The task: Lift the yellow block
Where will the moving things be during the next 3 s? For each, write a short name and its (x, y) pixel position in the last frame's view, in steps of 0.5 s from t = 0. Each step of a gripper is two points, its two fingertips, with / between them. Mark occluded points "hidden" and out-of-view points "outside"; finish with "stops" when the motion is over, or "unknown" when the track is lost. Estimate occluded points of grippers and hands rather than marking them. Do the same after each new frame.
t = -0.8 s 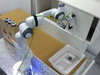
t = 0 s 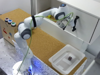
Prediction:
gripper: (72, 26)/(69, 24) (64, 26)/(60, 23) (55, 24)/(51, 21) (50, 19)/(45, 17) (48, 17)/(43, 15) (48, 16)/(44, 15) (50, 16)/(46, 15)

